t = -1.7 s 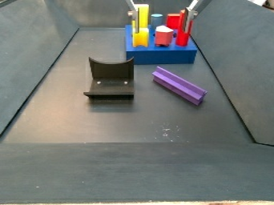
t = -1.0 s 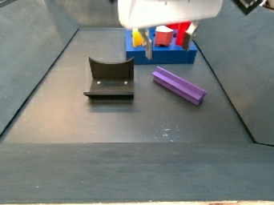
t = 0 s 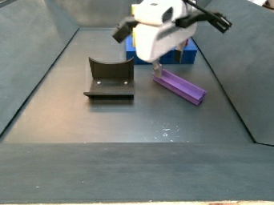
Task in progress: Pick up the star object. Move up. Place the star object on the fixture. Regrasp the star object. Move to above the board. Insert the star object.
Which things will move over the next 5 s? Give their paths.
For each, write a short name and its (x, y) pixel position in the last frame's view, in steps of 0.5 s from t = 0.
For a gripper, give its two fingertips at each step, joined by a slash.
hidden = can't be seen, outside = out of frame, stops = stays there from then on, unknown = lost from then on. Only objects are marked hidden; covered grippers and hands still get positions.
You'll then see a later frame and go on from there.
purple star peg: (179, 86) (180, 85) (179, 84) (177, 82) (177, 76) (179, 66) (182, 52) (186, 34) (187, 19) (169, 20) (144, 23)
gripper: (159, 76)/(176, 63) (159, 87)/(175, 75) (163, 84)/(170, 79) (161, 82)/(168, 77) (159, 78)/(166, 73) (161, 66)/(169, 61) (162, 53)/(170, 48) (164, 35)/(173, 31) (165, 20)/(175, 16) (149, 20)/(163, 18) (134, 20)/(150, 20)

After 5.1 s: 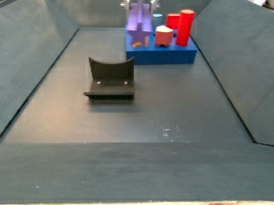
purple star peg: (139, 23) (127, 23) (117, 24) (113, 26) (112, 27) (113, 35) (113, 54) (111, 64) stops
gripper: (131, 20)/(147, 21) (119, 18)/(135, 19) (112, 15)/(128, 16) (106, 13)/(121, 14) (105, 11)/(121, 11) (106, 19)/(121, 19) (106, 40)/(120, 40) (101, 51)/(126, 51) (96, 37)/(127, 38) (92, 16)/(127, 16) outside

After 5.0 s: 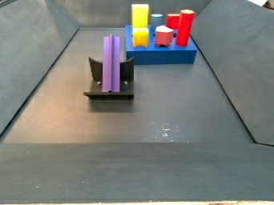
purple star peg: (111, 64) (111, 64) (111, 64) (111, 64) (111, 64) (111, 64) (111, 64) (111, 64) (111, 64) (111, 63) (107, 49)
gripper: outside outside outside outside outside outside outside (90, 15)/(125, 13) (93, 38)/(125, 36) (102, 52)/(120, 51) (100, 37)/(115, 37)

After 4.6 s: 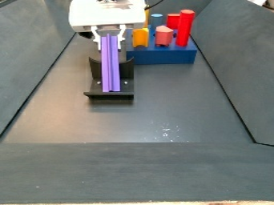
purple star peg: (110, 63) (107, 45) (103, 26) (100, 11) (97, 1) (121, 0) hidden hidden hidden (162, 1) (173, 5)
gripper: (104, 51)/(117, 51) (99, 33)/(114, 32) (96, 11)/(112, 9) outside outside outside outside outside outside outside outside

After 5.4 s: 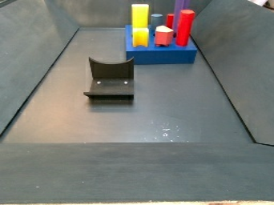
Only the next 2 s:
purple star peg: (181, 11) (180, 13) (180, 14) (180, 15) (179, 18)
gripper: outside outside outside/(188, 0) (178, 0)/(188, 2) (176, 9)/(186, 11)

